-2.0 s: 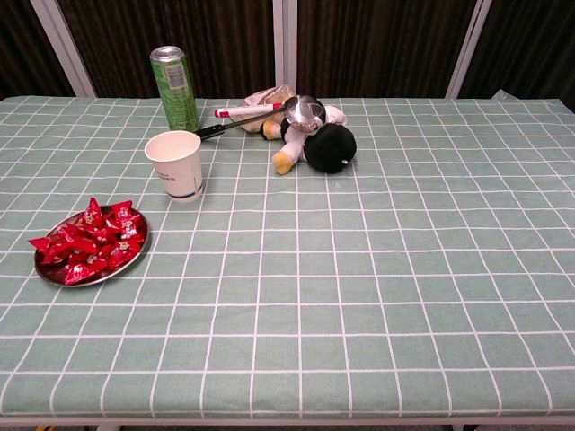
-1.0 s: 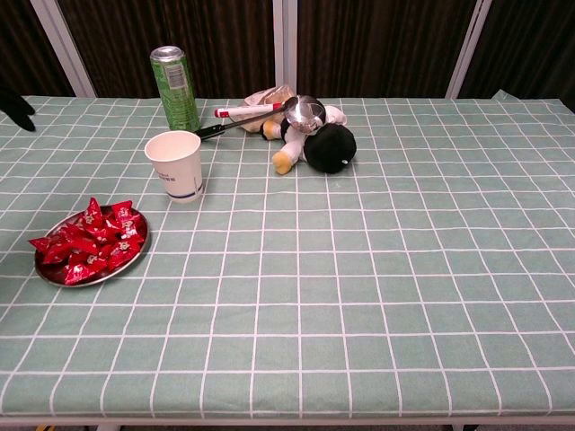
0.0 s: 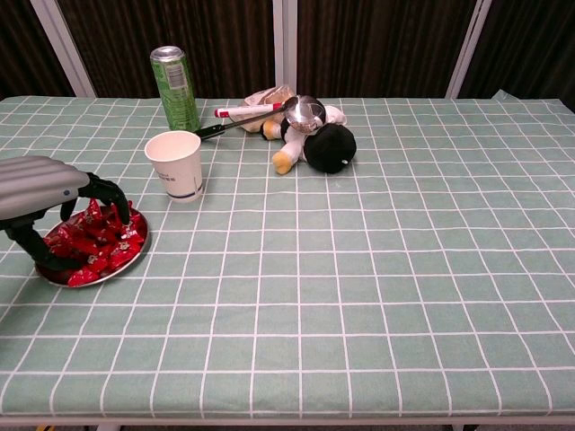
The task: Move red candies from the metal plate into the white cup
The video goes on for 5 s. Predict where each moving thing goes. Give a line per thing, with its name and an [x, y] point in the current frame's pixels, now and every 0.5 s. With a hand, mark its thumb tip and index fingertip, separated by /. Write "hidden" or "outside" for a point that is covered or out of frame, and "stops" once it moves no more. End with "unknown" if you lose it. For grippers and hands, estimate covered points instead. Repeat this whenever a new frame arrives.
red wrapped candy: [103, 234] [100, 232] [98, 224] [109, 170] [158, 128] [178, 124] hidden hidden hidden hidden hidden
red wrapped candy: [93, 216] [87, 219] [83, 220] [93, 171] [143, 129] hidden hidden hidden hidden hidden hidden
red wrapped candy: [84, 244] [80, 243] [68, 239] stops
red wrapped candy: [110, 224] [106, 223] [99, 222] stops
red wrapped candy: [54, 242] [54, 241] [45, 248] stops
five-fingered robot hand: [80, 264]/[126, 223] [90, 255]/[116, 238] [102, 239]/[114, 231] [118, 186]/[129, 181] [165, 144]/[176, 139] [188, 133]/[196, 127] [188, 136]/[200, 118] [122, 149]/[138, 123] [67, 210]/[87, 185] [58, 248]/[81, 225] [59, 251]/[80, 233]

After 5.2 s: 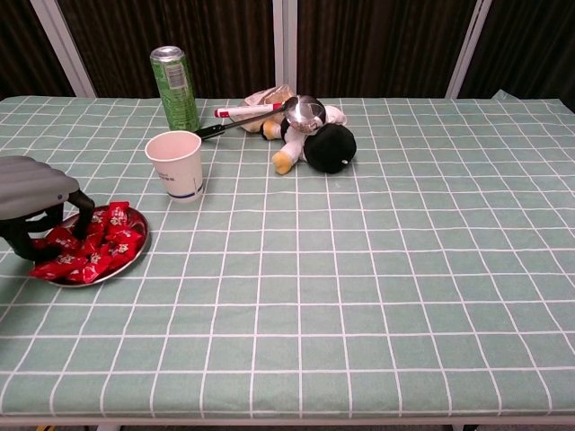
red wrapped candy: [63, 239] [73, 219] [142, 109] [179, 133] [176, 159] hidden hidden hidden hidden hidden hidden
red wrapped candy: [95, 222] [95, 220] [94, 220] [94, 220] [94, 220] [94, 220] [95, 223] [97, 224] [99, 224] [96, 227] [93, 204]
five-fingered robot hand: [57, 252]/[77, 236] [70, 225]/[76, 211] [141, 119]/[145, 101] [175, 135]/[183, 120] [151, 133]/[172, 114] [101, 176]/[121, 159] [82, 223]/[98, 209] [85, 229]/[103, 215] [88, 232]/[109, 215] [87, 236]/[104, 219] [86, 214]/[100, 198]

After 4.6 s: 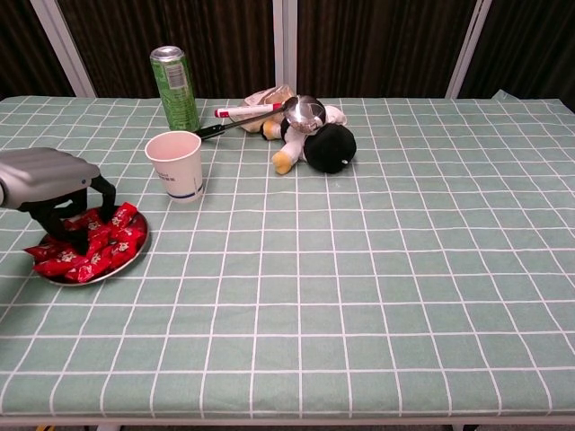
red wrapped candy: [95, 227] [92, 198] [122, 159] [164, 134] [173, 160] stops
red wrapped candy: [121, 217] [121, 218] [121, 218] [121, 218] [121, 218] [121, 218] [121, 218] [120, 219] [112, 219] [104, 218] [100, 217]
five-fingered robot hand: [86, 237]/[103, 220] [86, 209]/[99, 193] [119, 169]/[129, 154] [161, 135]/[174, 117] [152, 131]/[177, 103] [93, 190]/[116, 168] [89, 226]/[111, 204] [107, 231]/[127, 208] [108, 236]/[125, 213] [101, 234]/[118, 214] [91, 231]/[110, 209]

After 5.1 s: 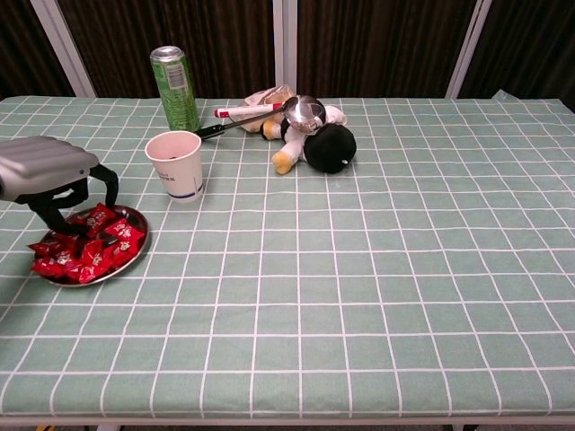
red wrapped candy: [99, 217] [92, 221] [97, 208] [119, 137] [168, 127] [181, 145] [186, 152] stops
red wrapped candy: [68, 233] [67, 233] [68, 233] [68, 233] [68, 233] [68, 233] [68, 233] [68, 233] [74, 233] [83, 232] [92, 230]
red wrapped candy: [46, 248] [41, 251] [42, 250] [43, 250] [43, 250] [43, 250] [43, 250] [43, 250] [48, 250] [55, 249] [63, 248]
five-fingered robot hand: [89, 230]/[109, 207] [84, 232]/[102, 213] [91, 217]/[105, 199] [116, 146]/[126, 127] [164, 135]/[174, 117] [173, 149]/[189, 134] [140, 123]/[164, 94] [45, 220]/[67, 192] [41, 237]/[65, 212] [46, 248]/[71, 224] [63, 242]/[91, 218]

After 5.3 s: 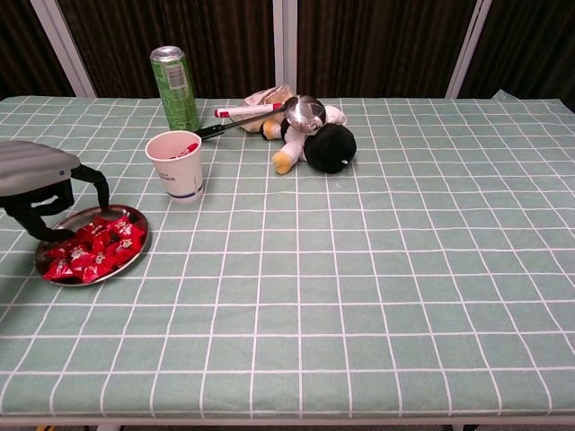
red wrapped candy: [92, 230] [92, 230] [87, 233] [112, 170] [151, 136] [166, 155] [166, 161] stops
red wrapped candy: [63, 248] [54, 252] [49, 253] [53, 248] [54, 247] [54, 247] [54, 247] [55, 247] [57, 246] [57, 247] [57, 232]
five-fingered robot hand: [73, 234]/[104, 207] [78, 241]/[104, 218] [77, 242]/[95, 223] [107, 180]/[119, 160] [147, 145]/[158, 127] [151, 137]/[174, 112] [65, 193]/[94, 161] [45, 240]/[72, 210] [48, 258]/[73, 229] [49, 260]/[71, 236] [53, 244]/[68, 224]

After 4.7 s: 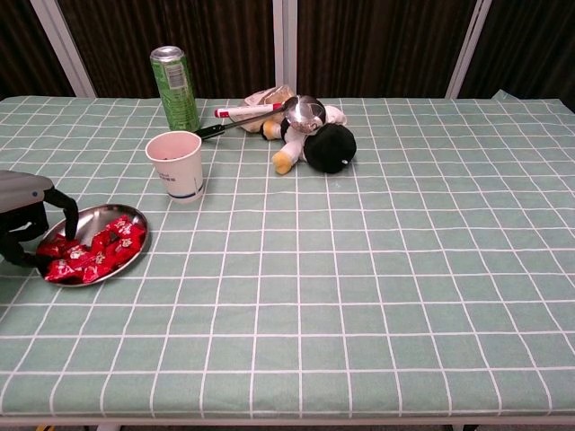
red wrapped candy: [57, 247] [57, 222] [103, 160] [152, 140] [164, 150] stops
five-fingered robot hand: [49, 261]/[69, 239] [56, 232]/[68, 214] [106, 169]/[113, 152] [153, 144]/[166, 126] [128, 137]/[150, 103] [75, 191]/[102, 158] [73, 241]/[99, 216] [80, 252]/[106, 234] [72, 248]/[98, 233] [79, 244]/[99, 231] [78, 247]/[94, 234]

